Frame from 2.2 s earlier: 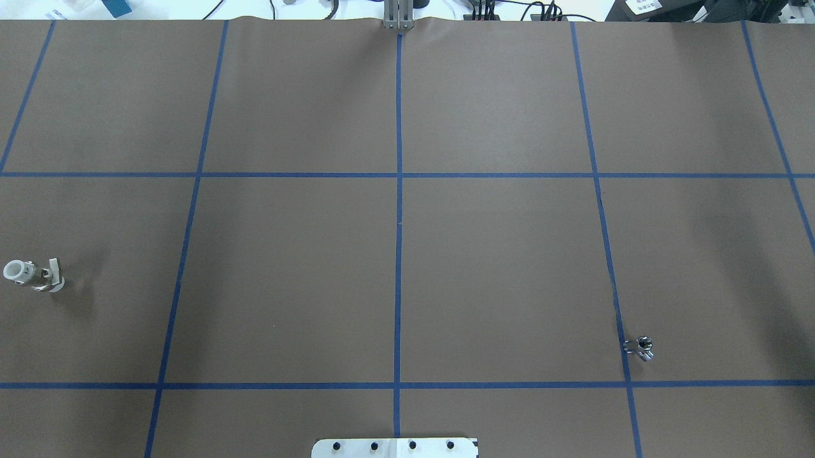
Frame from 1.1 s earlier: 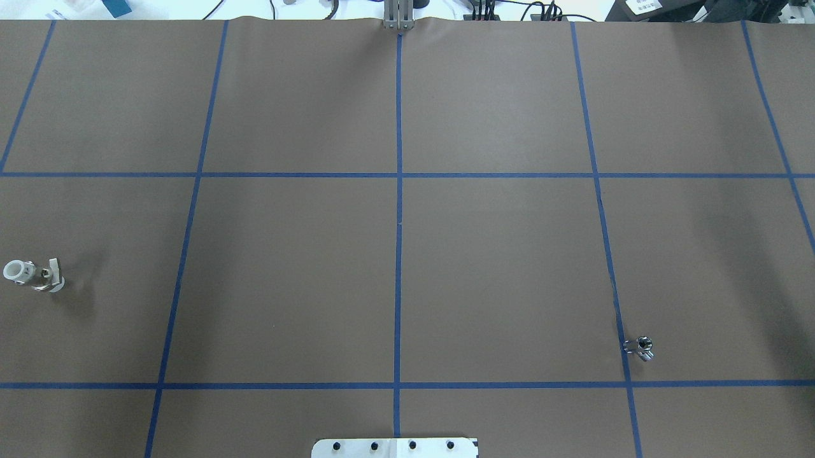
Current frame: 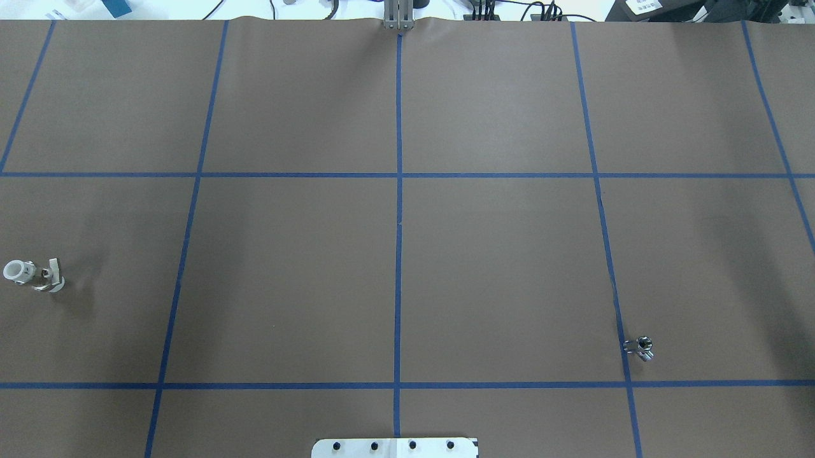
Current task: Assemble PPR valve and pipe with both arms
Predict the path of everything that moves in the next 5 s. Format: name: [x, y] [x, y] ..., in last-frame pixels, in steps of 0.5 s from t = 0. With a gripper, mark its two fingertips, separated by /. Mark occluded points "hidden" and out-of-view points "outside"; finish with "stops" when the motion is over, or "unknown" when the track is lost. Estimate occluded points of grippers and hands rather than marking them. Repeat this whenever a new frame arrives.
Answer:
white PPR valve with handle: [36, 275] [36, 275] [36, 275] [36, 275] [36, 275] [36, 275] [36, 275] [45, 275] [87, 264] [240, 250] [363, 241]
robot's left gripper: outside outside/[8, 264] outside/[22, 270] outside/[34, 273] outside/[39, 275] [2, 271]/[39, 276] [7, 272]/[38, 276] [18, 271]/[37, 274] [50, 263]/[69, 264] [232, 254]/[251, 249] [371, 236]/[390, 230]

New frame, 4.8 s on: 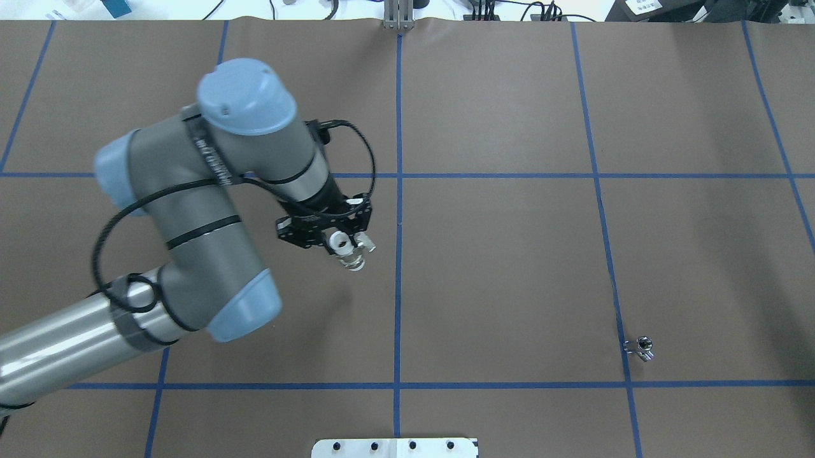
white PPR valve with handle: [348, 249] [381, 232] [393, 226] [396, 229] stops
robot's left gripper: [329, 249]/[349, 243] [382, 227]/[401, 222] [383, 226]/[402, 222] [386, 228]/[405, 224] [387, 230]/[405, 227] [386, 231]/[406, 228] [384, 232]/[410, 228] [362, 234]/[401, 227] [281, 248]/[322, 244] [257, 250]/[299, 247] [253, 252]/[294, 248]
robot's right gripper: outside outside outside outside outside outside outside outside [729, 227]/[776, 230] [636, 281]/[683, 283] [619, 332]/[664, 329]

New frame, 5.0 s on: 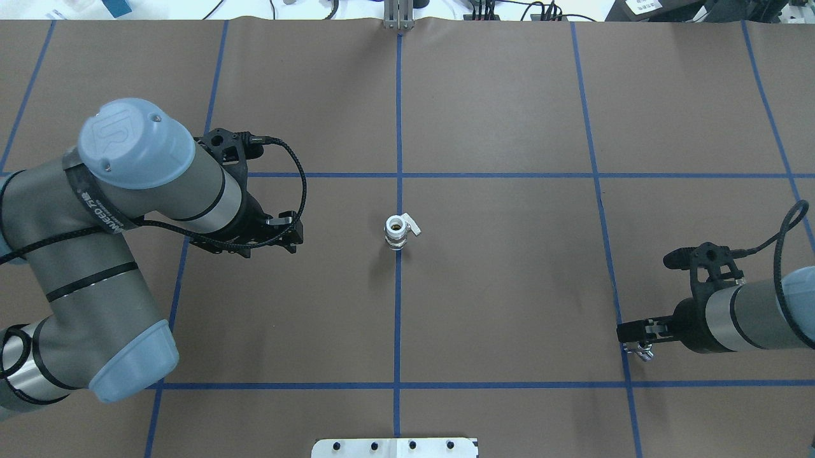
small chrome pipe fitting: [642, 347] [642, 347] [642, 347] [642, 347] [640, 346] [642, 335] [598, 305] [498, 263] [429, 235] [406, 218] [398, 213]
robot's left gripper: [252, 252]/[294, 248] [251, 252]/[292, 248] [251, 252]/[293, 248] [250, 252]/[293, 248] [251, 252]/[293, 248] [248, 252]/[291, 248] [232, 258]/[274, 254] [188, 257]/[231, 256] [174, 254]/[216, 255] stops
robot's right gripper: [619, 334]/[665, 331] [624, 346]/[667, 342] [625, 353]/[664, 348] [625, 355]/[659, 351] [630, 355]/[652, 352] [637, 345]/[651, 344] [616, 322]/[630, 322] [505, 272]/[521, 272] [420, 239]/[436, 240] [400, 223]/[416, 225] [391, 216]/[406, 217]

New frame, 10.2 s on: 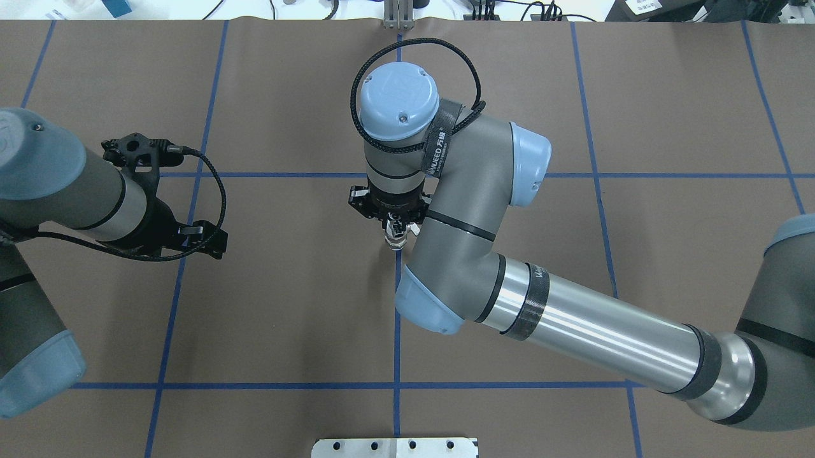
robot's left gripper: [164, 252]/[220, 253] [164, 252]/[220, 253] [161, 250]/[217, 251] [104, 239]/[162, 243] outside/[13, 214] outside outside outside outside stops
robot's right gripper: [386, 228]/[401, 230] [379, 228]/[408, 231] [371, 225]/[414, 230] [425, 225]/[480, 232] [569, 214]/[624, 213] [742, 200]/[796, 195] outside outside outside outside outside

